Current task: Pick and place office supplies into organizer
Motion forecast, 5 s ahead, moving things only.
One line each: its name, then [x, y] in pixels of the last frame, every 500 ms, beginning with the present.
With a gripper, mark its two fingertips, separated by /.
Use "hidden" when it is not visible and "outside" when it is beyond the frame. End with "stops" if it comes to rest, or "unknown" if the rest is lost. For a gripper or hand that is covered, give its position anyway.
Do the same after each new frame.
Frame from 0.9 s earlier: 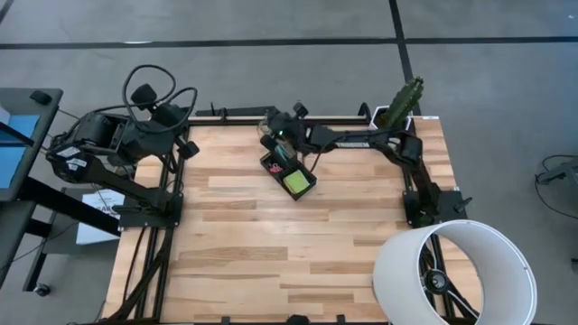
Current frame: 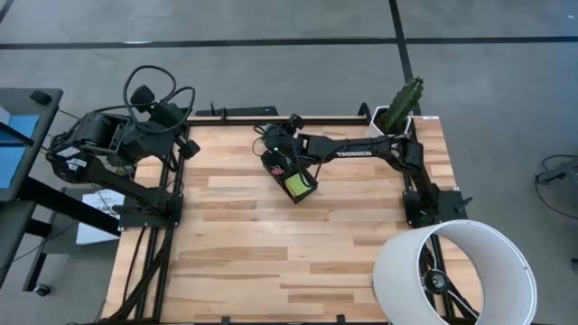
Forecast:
robot's left gripper: [190, 108]/[190, 108] [174, 115]/[174, 115] [169, 153]/[169, 153] [214, 175]/[214, 175] [225, 178]/[225, 178] stops
robot's right gripper: [272, 134]/[277, 127] [292, 138]/[297, 126] [349, 146]/[354, 137] [357, 174]/[359, 169] [365, 185]/[366, 180] [364, 194]/[364, 189] stops

